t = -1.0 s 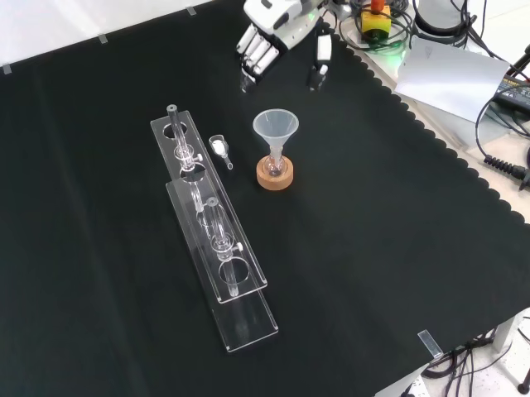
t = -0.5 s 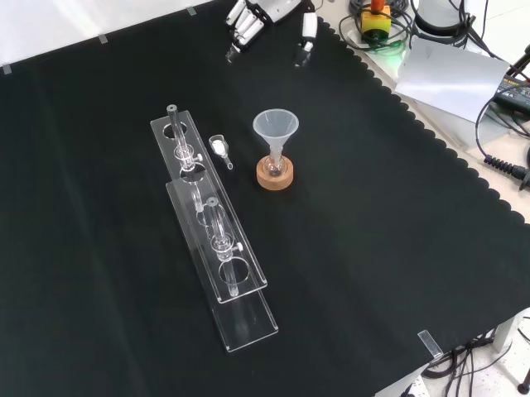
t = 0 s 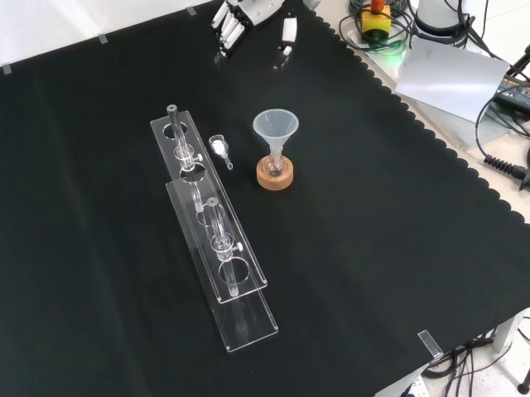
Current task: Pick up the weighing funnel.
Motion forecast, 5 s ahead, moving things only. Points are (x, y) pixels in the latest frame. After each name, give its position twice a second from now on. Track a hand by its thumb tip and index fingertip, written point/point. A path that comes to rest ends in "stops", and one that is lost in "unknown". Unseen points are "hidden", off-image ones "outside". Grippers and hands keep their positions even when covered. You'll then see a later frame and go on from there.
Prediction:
five-fingered robot hand: (276, 69)/(217, 64) (259, 81)/(204, 80) (242, 108)/(197, 107) (235, 129)/(196, 129) (235, 137)/(198, 138) (235, 142)/(200, 142) (234, 145)/(202, 145) stops

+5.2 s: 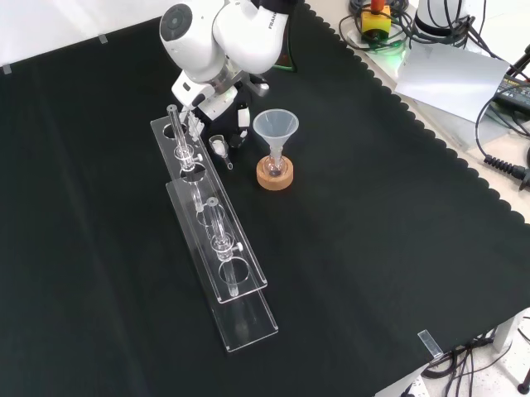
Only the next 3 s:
glass weighing funnel with white powder: (220, 150) (220, 150) (220, 150) (221, 151) (221, 150) (220, 141) (219, 132)
five-fingered robot hand: (230, 146)/(205, 146) (231, 148)/(205, 147) (231, 149)/(207, 149) (231, 150)/(209, 151) (231, 148)/(210, 149) (230, 139)/(209, 139) (229, 130)/(208, 131)

